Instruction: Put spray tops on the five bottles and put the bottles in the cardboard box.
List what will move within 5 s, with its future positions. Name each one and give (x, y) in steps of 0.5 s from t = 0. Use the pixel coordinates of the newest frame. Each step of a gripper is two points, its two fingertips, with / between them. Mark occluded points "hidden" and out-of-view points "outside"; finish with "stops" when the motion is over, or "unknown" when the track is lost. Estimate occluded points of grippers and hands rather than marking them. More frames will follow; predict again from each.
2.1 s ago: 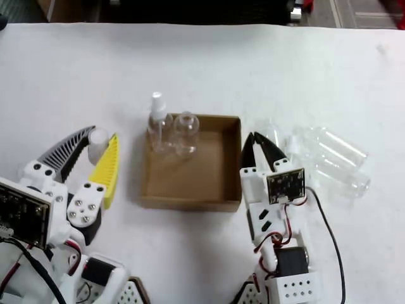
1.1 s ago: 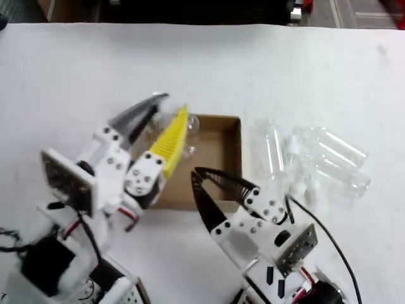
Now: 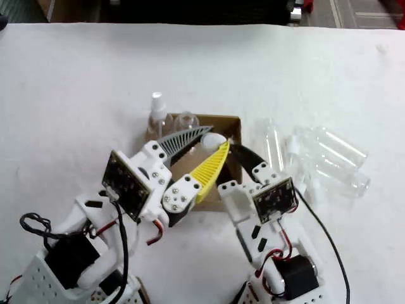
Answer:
white spray top: (213, 143) (201, 127) (184, 96) (180, 85) (180, 87) (186, 93) (188, 102) (188, 113) (187, 116) stops
left gripper: (213, 127)/(229, 141) (201, 110)/(217, 123) (183, 77)/(200, 86) (180, 66)/(196, 75) (179, 69)/(196, 78) (185, 75)/(202, 83) (187, 85)/(205, 92) (185, 95)/(205, 102) (177, 92)/(206, 101) (137, 99)/(171, 105) (76, 113)/(112, 114)
right gripper: (223, 146)/(229, 144) (229, 141)/(235, 139) (241, 132)/(246, 130) (250, 124)/(254, 123) (249, 124)/(253, 123) (249, 124)/(253, 123) (249, 124)/(253, 123) (249, 124)/(253, 123) (249, 124)/(253, 123) (247, 125)/(251, 124) (243, 126)/(248, 125)

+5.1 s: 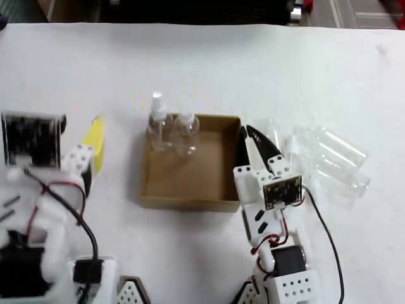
clear plastic bottle: (270, 151) (270, 151) (270, 151) (270, 151) (270, 151) (270, 151) (270, 151) (270, 151) (272, 148) (276, 146) (298, 102)
left gripper: (64, 116)/(100, 116) (78, 143)/(106, 142) (98, 137)/(123, 139) (98, 137)/(124, 138) (95, 137)/(115, 138) (92, 137)/(105, 137) (93, 136)/(106, 135) (94, 135)/(106, 134) (94, 135)/(106, 135) (94, 136)/(106, 135) (80, 141)/(119, 138)
right gripper: (242, 126)/(247, 125) (241, 126)/(246, 125) (241, 126)/(246, 125) (246, 129)/(251, 127) (271, 124)/(285, 121) (296, 119)/(320, 114) (267, 123)/(292, 121) (260, 127)/(284, 126) (264, 123)/(284, 122) (269, 117)/(285, 117) (298, 54)/(320, 51)

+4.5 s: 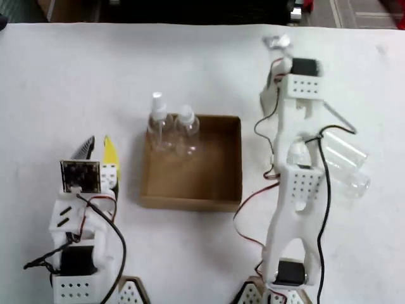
clear plastic bottle: (276, 146) (298, 102) (239, 101) (171, 123) (145, 141) (171, 121) (196, 102) (206, 105) (212, 113) (218, 122) (220, 126)
left gripper: (94, 136)/(106, 135) (80, 141)/(119, 138) (106, 155)/(161, 181) (130, 163)/(180, 196) (127, 150)/(170, 187) (122, 155)/(169, 186) (118, 160)/(169, 185) (102, 157)/(152, 171) (83, 152)/(132, 154) (63, 147)/(111, 136) (60, 146)/(107, 133)
right gripper: (269, 117)/(285, 117) (298, 54)/(320, 51) (230, 51)/(254, 41) (146, 72)/(165, 59) (109, 101)/(128, 85) (140, 78)/(160, 65) (172, 55)/(192, 45) (187, 62)/(207, 54) (199, 76)/(218, 71) (211, 91)/(229, 87) (213, 100)/(231, 97)

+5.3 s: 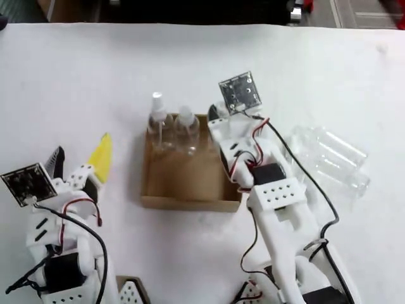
white spray top: (296, 150) (296, 150) (296, 150) (296, 150) (296, 150) (296, 150) (296, 150) (296, 150) hidden hidden (292, 158)
white spray top: hidden hidden (297, 185) (297, 185) (297, 185) (297, 185) (297, 185) (297, 185) (295, 185) (279, 181) (276, 182)
right gripper: (213, 105)/(230, 103) (212, 106)/(230, 103) (211, 108)/(229, 105) (212, 107)/(235, 104) (213, 106)/(247, 104) (238, 98)/(277, 99) (300, 80)/(342, 84) (293, 119)/(324, 120) (283, 137)/(310, 140) (282, 142)/(307, 145) (286, 143)/(311, 147)

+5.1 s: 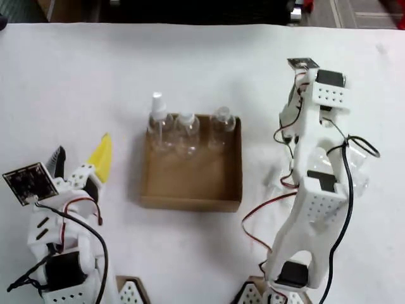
white spray top: (292, 158) (289, 164) (286, 165) (284, 166) (282, 167) (280, 168) (282, 156) (292, 126) (296, 100) (278, 95) (204, 96)
white spray top: (276, 182) (276, 182) (276, 183) (277, 184) (277, 185) (276, 186) (278, 188) (284, 191) (288, 194) hidden hidden
clear plastic bottle: (337, 175) (336, 175) (330, 177) (326, 177) (332, 176) (338, 174) (341, 174) hidden hidden hidden (341, 174)
left gripper: (61, 146)/(108, 133) (61, 146)/(108, 133) (61, 146)/(108, 133) (61, 146)/(108, 133) (61, 146)/(108, 133) (61, 146)/(108, 133) (58, 147)/(104, 133) (49, 152)/(96, 134) (49, 154)/(100, 140) (87, 148)/(154, 170) (130, 162)/(182, 203)
right gripper: (287, 143)/(312, 147) (281, 166)/(304, 168) (272, 168)/(296, 169) (272, 167)/(295, 169) (270, 168)/(291, 170) (268, 169)/(288, 170) (271, 156)/(290, 156) (281, 120)/(301, 120) (285, 91)/(306, 88) (263, 84)/(287, 75) (187, 90)/(207, 75)

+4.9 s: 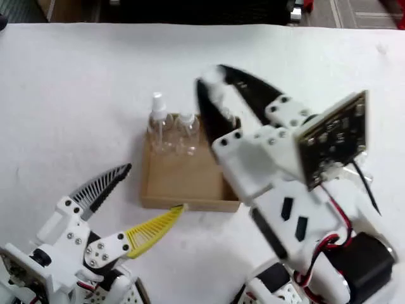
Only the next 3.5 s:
white spray top: (215, 85) (161, 137) (169, 149) (171, 154) (190, 127) (222, 81) (234, 69) (231, 80)
left gripper: (131, 165)/(184, 206) (127, 151)/(175, 189) (120, 143)/(166, 179) (116, 142)/(165, 174) (96, 137)/(146, 154) (66, 131)/(116, 127) (53, 128)/(98, 114) (52, 127)/(94, 113)
right gripper: (199, 79)/(220, 65) (141, 134)/(158, 117) (153, 148)/(169, 130) (157, 155)/(173, 137) (179, 124)/(195, 111) (213, 72)/(231, 65) (225, 58)/(244, 53) (221, 69)/(239, 64)

